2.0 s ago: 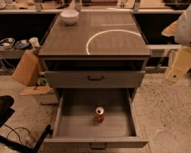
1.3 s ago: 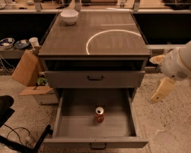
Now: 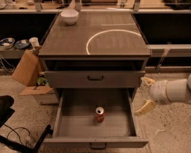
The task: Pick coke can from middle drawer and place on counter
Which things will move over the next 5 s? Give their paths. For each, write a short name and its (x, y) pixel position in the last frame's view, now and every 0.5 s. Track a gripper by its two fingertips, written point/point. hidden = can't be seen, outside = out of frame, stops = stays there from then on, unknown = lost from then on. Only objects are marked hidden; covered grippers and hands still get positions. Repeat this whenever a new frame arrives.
red coke can: (100, 115) (100, 115) (100, 115) (100, 115) (100, 115) (100, 115) (100, 115) (100, 115) (99, 114) (100, 115) (101, 110)
white robot gripper with yellow fingers: (135, 114)/(141, 78) (114, 115)/(122, 85) (101, 118)/(109, 91) (98, 120)/(107, 94) (94, 121)/(105, 97) (92, 121)/(103, 99) (92, 118)/(102, 99) (92, 114)/(98, 103) (93, 112)/(96, 105) (92, 113)/(96, 105) (92, 107)/(96, 99)

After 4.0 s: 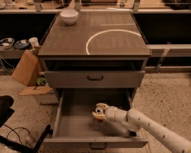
red coke can: (99, 114) (100, 115) (101, 110) (103, 94) (108, 61) (109, 37) (104, 23) (96, 28) (95, 31) stops
white robot gripper with yellow fingers: (93, 112)/(96, 105) (92, 113)/(96, 105) (92, 107)/(96, 99) (93, 89)/(98, 81) (96, 54)/(102, 45) (96, 27)/(103, 19) (92, 13)/(100, 6) (86, 19)/(93, 14) (85, 22)/(93, 17) stops

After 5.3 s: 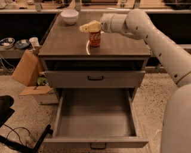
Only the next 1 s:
white robot gripper with yellow fingers: (80, 29)/(103, 14) (83, 23)/(106, 10) (92, 9)/(117, 0)

